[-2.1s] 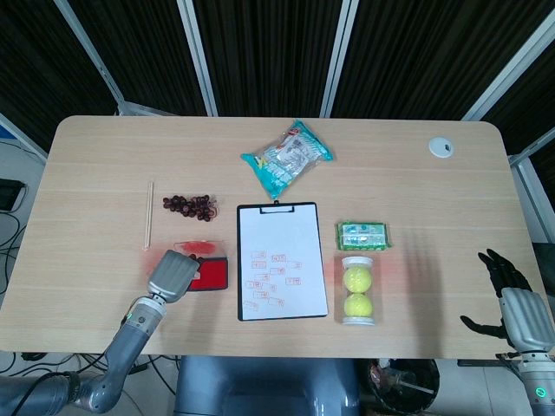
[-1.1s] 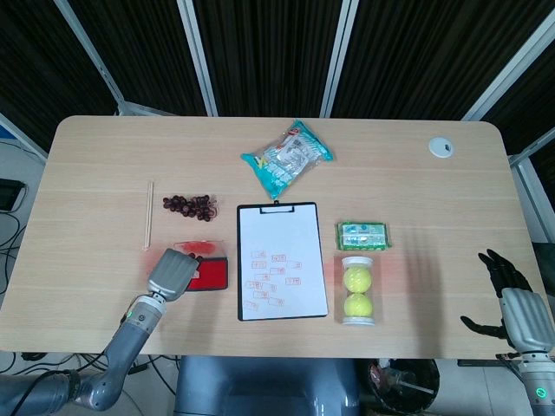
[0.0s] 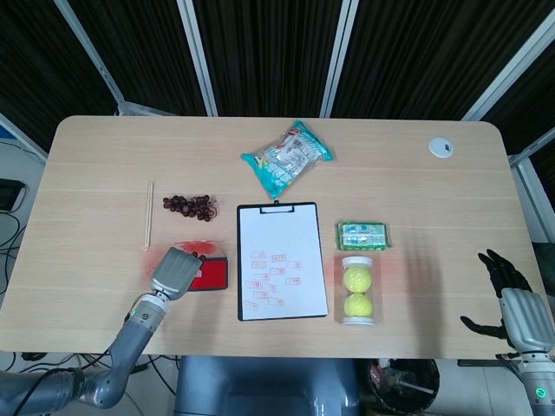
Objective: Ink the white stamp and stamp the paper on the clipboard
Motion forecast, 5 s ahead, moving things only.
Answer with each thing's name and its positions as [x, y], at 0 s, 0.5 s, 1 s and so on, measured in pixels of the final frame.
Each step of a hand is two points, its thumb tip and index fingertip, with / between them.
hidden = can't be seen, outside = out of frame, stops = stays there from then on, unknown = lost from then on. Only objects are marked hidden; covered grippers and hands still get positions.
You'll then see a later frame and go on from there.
white stamp: [194, 273] [195, 273] [196, 270] [196, 270] [195, 272] [195, 272] [206, 267] [235, 267] hidden hidden hidden
left robot hand: [191, 276]/[199, 264] [191, 276]/[199, 265] [192, 273]/[200, 262] [192, 273]/[201, 262] [192, 275]/[200, 264] [192, 275]/[199, 264] [202, 270]/[211, 259] [230, 269]/[240, 258] [261, 276]/[271, 266] [282, 287]/[291, 278] [296, 294]/[306, 286]

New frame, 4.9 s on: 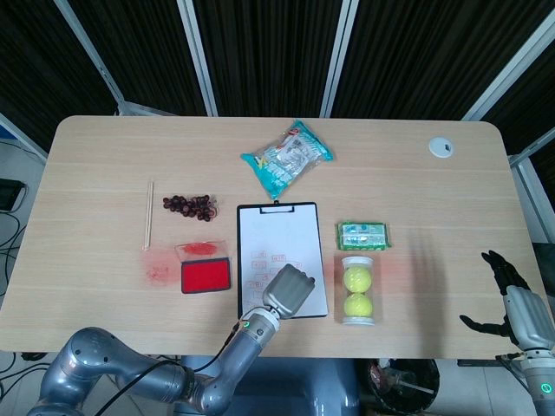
left robot hand: [296, 294]/[305, 286] [297, 294]/[308, 286] [297, 295]/[308, 287] [296, 296]/[307, 288] [296, 296]/[306, 288] [296, 296]/[306, 288] [296, 296]/[306, 289] [296, 290]/[307, 281] [278, 280]/[289, 270] [215, 274]/[225, 263] [152, 271]/[160, 259]

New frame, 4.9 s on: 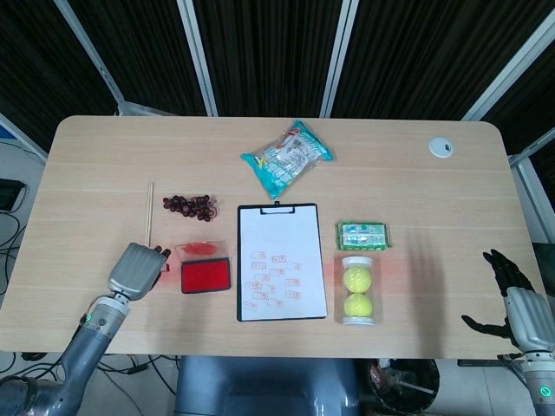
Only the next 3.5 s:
white stamp: [161, 267] [142, 266] [148, 272] [152, 274] stops
left robot hand: [156, 271]/[164, 259] [137, 270]/[146, 257] [144, 275]/[153, 263] [149, 276]/[157, 265] [149, 277]/[158, 265] [148, 278]/[157, 265] [147, 282]/[160, 259] [138, 292]/[162, 244]

